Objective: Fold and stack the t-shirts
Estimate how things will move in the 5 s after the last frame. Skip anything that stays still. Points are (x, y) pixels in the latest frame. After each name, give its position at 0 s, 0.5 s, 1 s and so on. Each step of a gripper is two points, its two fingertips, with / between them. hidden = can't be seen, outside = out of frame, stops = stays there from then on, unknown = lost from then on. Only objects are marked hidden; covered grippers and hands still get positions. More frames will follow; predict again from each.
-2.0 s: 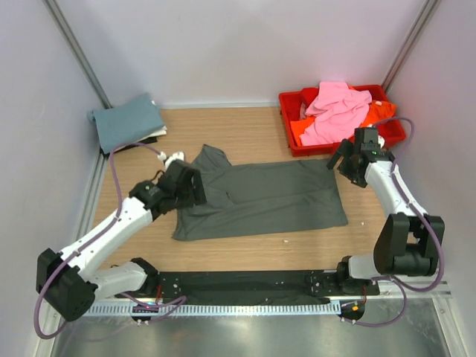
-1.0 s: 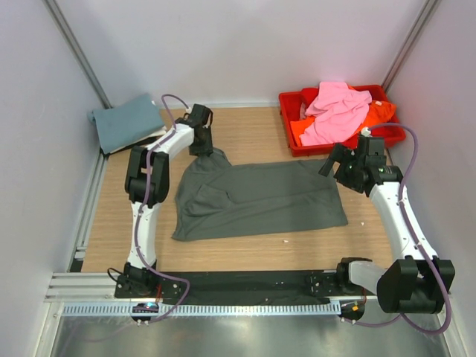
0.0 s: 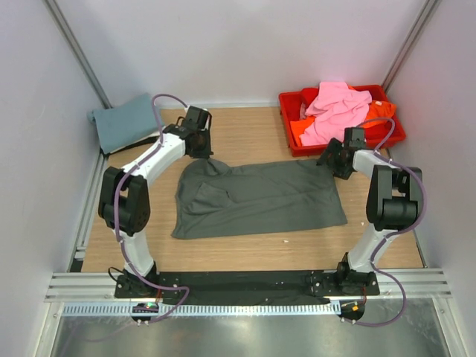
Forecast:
dark grey t-shirt: (257, 199) (257, 199) (257, 199) (258, 200) (259, 204) (260, 209) (260, 212) (260, 212) (256, 208) (243, 198) (232, 196)
robot's left gripper: (207, 156)/(207, 156) (209, 158)/(209, 158) (212, 159)/(212, 159) (205, 159)/(205, 159) (195, 178)/(195, 178) (192, 189)/(192, 189) (175, 215)/(197, 215) (187, 215)/(204, 211) (194, 215)/(206, 211) (216, 144)/(226, 140) (230, 121)/(251, 115)
robot's right gripper: (319, 164)/(334, 174) (321, 155)/(328, 160) (321, 159)/(321, 160) (328, 153)/(328, 154) (333, 167)/(333, 167) (337, 176)/(337, 176) (336, 181)/(355, 196) (310, 171)/(326, 179) (298, 186)/(314, 193) (252, 228)/(270, 233) (224, 208)/(246, 210)

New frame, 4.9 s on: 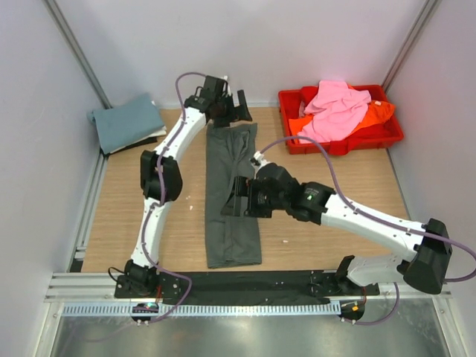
dark grey t-shirt: (232, 196) (232, 196) (232, 196) (232, 196) (232, 196) (232, 196) (233, 198) (233, 190) (233, 179) (232, 174) (232, 172)
robot's left gripper: (231, 125)/(251, 118) (198, 173)/(223, 167) (189, 254)/(209, 248) (194, 261)/(212, 255) (206, 260)/(213, 257) (213, 261)/(213, 261) (212, 263)/(212, 263) (214, 248)/(214, 248) (208, 208)/(208, 208) (210, 187)/(210, 187) (203, 176)/(211, 174)
robot's right gripper: (223, 211)/(245, 212) (254, 204)/(275, 208) (254, 252)/(272, 255) (253, 252)/(264, 254) (257, 254)/(260, 255) (260, 255)/(261, 255) (261, 260)/(261, 260) (255, 241)/(255, 241) (259, 201)/(259, 201) (260, 185)/(260, 185) (249, 175)/(258, 177)

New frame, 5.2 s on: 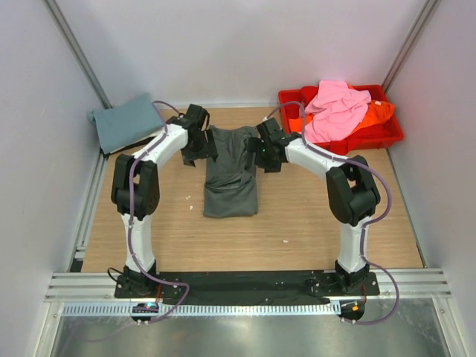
dark grey t-shirt: (231, 172) (231, 172) (231, 172) (231, 172) (231, 173) (233, 176) (237, 182) (237, 182) (237, 182) (238, 185) (240, 194)
robot's left gripper: (197, 165)/(215, 160) (194, 178)/(210, 175) (207, 206)/(215, 203) (207, 211)/(214, 210) (193, 201)/(216, 195) (204, 195)/(224, 191) (197, 203)/(219, 197) (192, 236)/(212, 228) (208, 228)/(222, 220) (217, 228)/(223, 225) (223, 234)/(223, 234)
robot's right gripper: (246, 167)/(265, 171) (246, 174)/(259, 175) (227, 192)/(234, 192) (226, 162)/(233, 162) (250, 172)/(254, 172) (249, 208)/(249, 208) (254, 205)/(269, 210) (262, 221)/(279, 226) (259, 219)/(268, 223) (263, 223)/(265, 223) (267, 226)/(267, 226)

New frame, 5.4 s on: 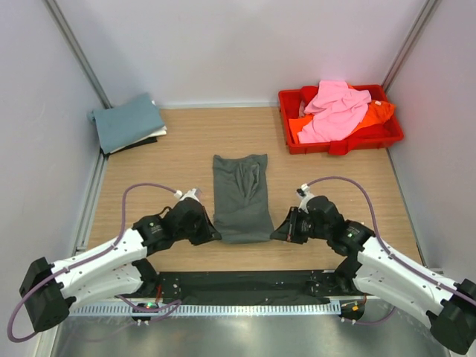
dark grey t-shirt: (242, 200) (243, 189) (243, 183) (246, 171) (246, 171) (247, 172) (249, 176) (225, 166) (187, 135) (171, 110) (154, 93)
robot's left gripper: (220, 235)/(220, 235) (217, 213)/(217, 213) (221, 169)/(222, 168) (213, 150)/(231, 137) (211, 163)/(229, 153) (225, 164)/(240, 156) (244, 169)/(245, 168) (216, 160)/(217, 160) (185, 121)/(185, 121) (167, 97)/(168, 97) (153, 77)/(153, 77)
robot's right gripper: (272, 236)/(272, 236) (272, 213)/(272, 213) (274, 169)/(274, 170) (272, 133)/(288, 140) (259, 145)/(275, 149) (258, 157)/(275, 160) (259, 162)/(277, 164) (273, 183)/(295, 188) (248, 210)/(267, 210) stops

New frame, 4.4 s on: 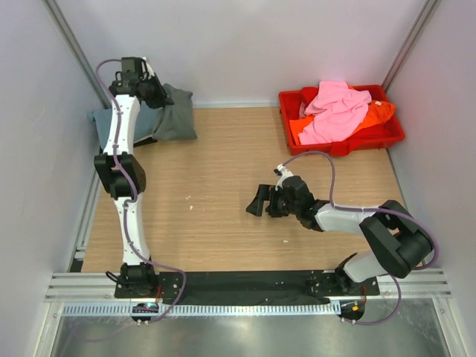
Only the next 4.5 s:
dark grey t-shirt: (174, 115) (157, 93) (141, 93) (137, 108) (134, 117) (133, 120) stops
robot's left gripper: (172, 102)/(172, 102) (156, 78)/(156, 78) (133, 80)/(134, 79) (126, 102)/(126, 102) (111, 123)/(126, 108) (111, 123)/(129, 108) (135, 114)/(157, 104) (147, 123)/(168, 116) (159, 105)/(184, 100) (172, 142)/(198, 144)

